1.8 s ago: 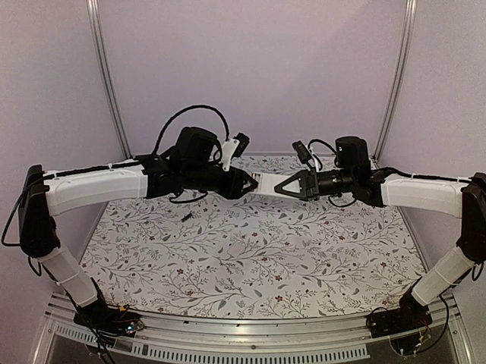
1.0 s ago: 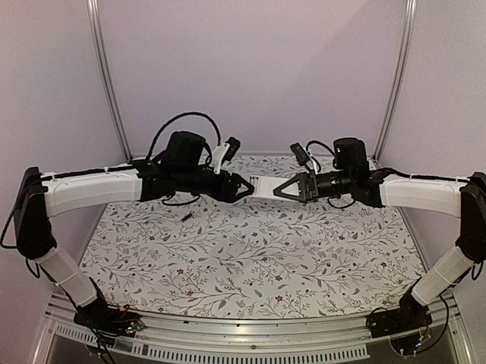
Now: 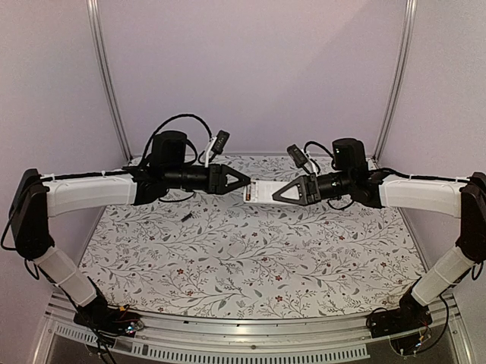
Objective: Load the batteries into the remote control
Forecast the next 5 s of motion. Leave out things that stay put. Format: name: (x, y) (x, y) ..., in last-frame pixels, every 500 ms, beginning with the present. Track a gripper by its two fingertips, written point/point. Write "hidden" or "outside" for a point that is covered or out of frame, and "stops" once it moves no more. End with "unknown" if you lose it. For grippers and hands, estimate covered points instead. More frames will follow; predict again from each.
white remote control: (267, 193) (267, 193) (267, 193) (274, 213) (273, 220) (273, 216) (273, 202) (270, 187) (272, 186) (281, 198) (287, 212)
black and copper battery: (248, 192) (248, 192) (248, 192) (255, 217) (255, 227) hidden hidden hidden (263, 202) (269, 215) (277, 231)
robot's left gripper: (244, 180)/(249, 181) (246, 181)/(249, 181) (231, 175)/(244, 181) (235, 189)/(248, 209) (256, 209)/(265, 243) (261, 215)/(266, 234) (254, 197)/(265, 213) (253, 190)/(268, 202) (240, 181)/(268, 200) (187, 177)/(208, 186) (182, 199)/(193, 205)
robot's right gripper: (274, 198)/(274, 198) (274, 198)/(274, 198) (274, 197)/(275, 198) (279, 218)/(281, 218) (275, 222)/(276, 222) (272, 225)/(273, 226) (271, 202)/(276, 206) (265, 173)/(268, 176) (269, 171)/(270, 173) (285, 184)/(286, 187) (287, 199)/(288, 201)

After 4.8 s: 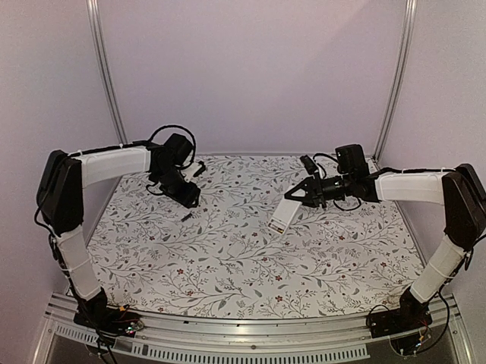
white remote control: (287, 210) (288, 215) (288, 218) (288, 224) (280, 243) (276, 241) (273, 237) stops
black battery: (187, 217) (187, 217) (188, 218) (206, 227) (259, 214) (273, 235) (280, 248) (278, 248) (273, 249) (269, 250) (266, 250)
black and copper battery: (276, 229) (278, 234) (279, 236) (280, 244) (274, 264) (270, 261) (267, 257) (266, 254) (265, 256) hidden hidden
robot's left gripper: (182, 198)/(196, 205) (182, 207)/(191, 212) (186, 217)/(190, 220) (205, 226)/(207, 227) (256, 215)/(256, 217) (276, 244)/(276, 247) (278, 250)/(278, 253) (276, 249)/(276, 251) (270, 249)/(270, 252) (268, 248)/(267, 254) (267, 242)/(265, 259)
robot's right gripper: (287, 196)/(288, 198) (287, 201)/(289, 203) (288, 203)/(289, 204) (288, 209)/(290, 211) (277, 228)/(279, 231) (274, 228)/(275, 230) (271, 222)/(272, 225) stops

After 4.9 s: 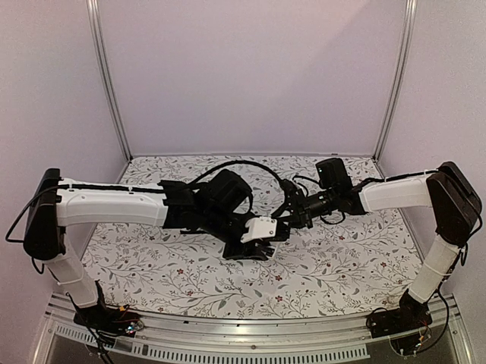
white remote control: (270, 237) (270, 236) (268, 226) (267, 224) (267, 224) (267, 223) (267, 220) (265, 218) (269, 216) (275, 217) (276, 222)
black battery: (266, 250) (265, 250) (261, 241) (260, 239) (260, 239) (260, 238) (260, 236) (259, 234) (261, 231) (265, 230) hidden
black and copper battery: hidden (263, 254) (260, 246) (259, 243) (259, 243) (259, 243) (259, 241) (257, 239) (259, 236) (263, 234) hidden
robot's left gripper: (268, 244)/(266, 258) (250, 200)/(261, 233) (242, 220)/(256, 228) (258, 232)/(270, 237) (261, 235)/(272, 240) (262, 237)/(269, 240) (261, 236)/(268, 239) (255, 236)/(258, 237) (245, 226)/(256, 231) (250, 215)/(270, 231) (268, 215)/(285, 228)
robot's right gripper: (270, 221)/(271, 223) (268, 222)/(269, 225) (265, 209)/(265, 212) (264, 208)/(265, 211) (264, 208)/(265, 211) (264, 207)/(265, 210) (264, 204)/(264, 206) (264, 202)/(264, 204) (268, 200)/(269, 202) (275, 202)/(276, 205) (278, 209)/(280, 211)

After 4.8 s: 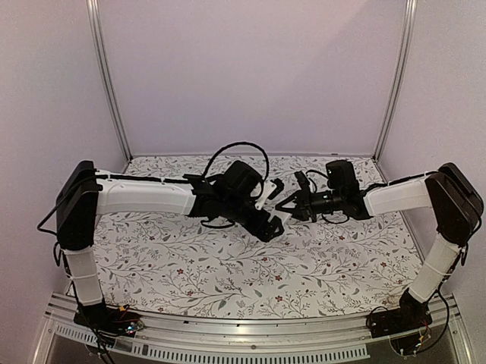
white remote control: (277, 220) (275, 226) (269, 230) (267, 238) (265, 243) stops
robot's left gripper: (261, 217)/(283, 233) (273, 219)/(285, 229) (267, 225)/(273, 238) (266, 233)/(267, 247) (266, 237)/(265, 253) (253, 227)/(251, 254) (226, 227)/(221, 254) (235, 233)/(228, 257) (237, 241)/(228, 262) (234, 247)/(229, 259) (227, 242)/(226, 255)
robot's right gripper: (277, 207)/(279, 210) (279, 210)/(282, 213) (303, 208)/(309, 220) (307, 207)/(313, 219) (310, 205)/(316, 217) (311, 203)/(317, 215) (310, 205)/(316, 216) (309, 211)/(314, 222) (308, 215)/(313, 226) (306, 220)/(312, 230) (290, 228)/(299, 235)

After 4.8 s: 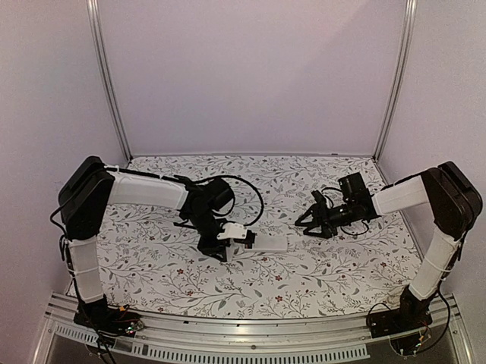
white remote control: (265, 243) (265, 243) (256, 245) (251, 249) stops
black battery: (251, 243) (251, 243) (241, 247) (235, 250) hidden hidden hidden (238, 253) stops
black and copper battery: (247, 243) (247, 243) (238, 247) (232, 251) hidden hidden hidden hidden hidden hidden hidden
white battery cover: (229, 253) (232, 232) (230, 238) (230, 245) (233, 248) (233, 248) (233, 249) stops
robot's left gripper: (228, 248)/(225, 260) (228, 226)/(230, 239) (224, 235)/(227, 248) (225, 243)/(229, 255) (229, 243)/(232, 254) (230, 245)/(233, 256) stops
robot's right gripper: (296, 224)/(304, 232) (278, 236)/(288, 241) (266, 237)/(274, 239) (262, 237)/(272, 240) (270, 232)/(280, 236) (271, 233)/(281, 236) (271, 233)/(281, 236) (271, 232)/(281, 236) (268, 234)/(278, 238) (265, 238)/(273, 242) (266, 243)/(272, 247)

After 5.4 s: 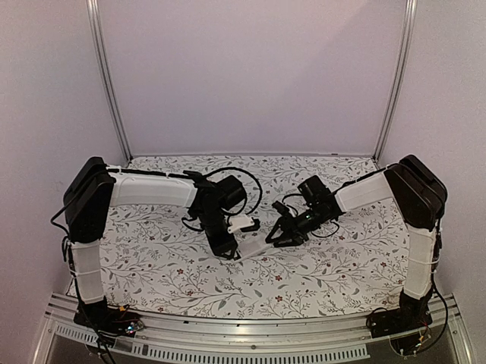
robot's left gripper: (226, 247)/(231, 258) (225, 247)/(230, 259) (228, 245)/(233, 257) (227, 247)/(233, 259) (227, 247)/(233, 259) (228, 249)/(233, 261) (227, 250)/(233, 263) (230, 249)/(236, 264) (214, 206)/(233, 228) (200, 219)/(223, 225) (208, 231)/(226, 230)
robot's right gripper: (268, 240)/(276, 245) (266, 234)/(273, 237) (265, 240)/(271, 242) (265, 242)/(270, 244) (266, 243)/(270, 245) (266, 244)/(270, 245) (266, 244)/(269, 246) (265, 246)/(269, 247) (268, 249)/(271, 251) (271, 258)/(276, 260) (272, 233)/(290, 228)

